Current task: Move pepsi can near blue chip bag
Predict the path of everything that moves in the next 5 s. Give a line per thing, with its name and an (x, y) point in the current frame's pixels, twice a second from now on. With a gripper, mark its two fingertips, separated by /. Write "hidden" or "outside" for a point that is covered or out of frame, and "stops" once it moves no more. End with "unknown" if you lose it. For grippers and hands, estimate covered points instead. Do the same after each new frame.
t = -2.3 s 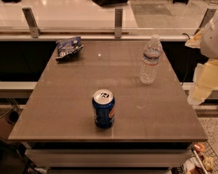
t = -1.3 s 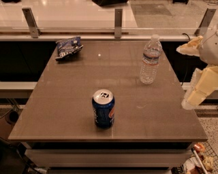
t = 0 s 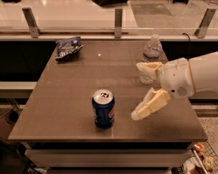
blue pepsi can: (104, 109) (104, 109) (104, 109) (104, 109) (104, 109) (104, 109) (104, 109) (104, 109) (104, 108) (103, 108) (99, 98)
robot gripper: (133, 117)/(137, 65) (125, 124)/(133, 73) (121, 131)/(130, 78) (116, 135)/(126, 80) (103, 131)/(118, 77) (93, 131)/(113, 81) (88, 128)/(108, 84) (87, 122)/(103, 88) (87, 116)/(100, 91) (87, 112)/(98, 93) (81, 101)/(95, 82)

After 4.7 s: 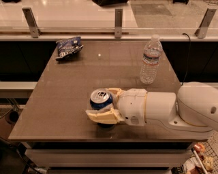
blue pepsi can: (103, 108) (96, 93) (92, 80) (91, 68) (94, 52) (95, 41) (94, 41) (92, 43) (88, 43) (89, 38) (93, 36)
robot gripper: (86, 112)/(98, 92) (79, 95)/(93, 77) (75, 81)/(90, 66) (74, 67)/(90, 54) (78, 50)/(93, 40) (80, 39)/(95, 31) (79, 38)/(94, 31) (79, 40)/(93, 34) (75, 40)/(90, 34) (77, 34)/(91, 29) (82, 31)/(97, 28)

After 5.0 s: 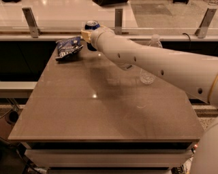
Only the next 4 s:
blue pepsi can: (93, 36) (94, 38) (95, 41) (95, 42) (94, 43) (95, 45) stops
robot gripper: (82, 31)/(97, 28) (83, 34)/(98, 30) (84, 36)/(99, 33) (84, 37)/(99, 34) (83, 38)/(98, 35) (84, 40)/(100, 37) (84, 40)/(99, 37) (81, 40)/(103, 36) (78, 41)/(107, 35)

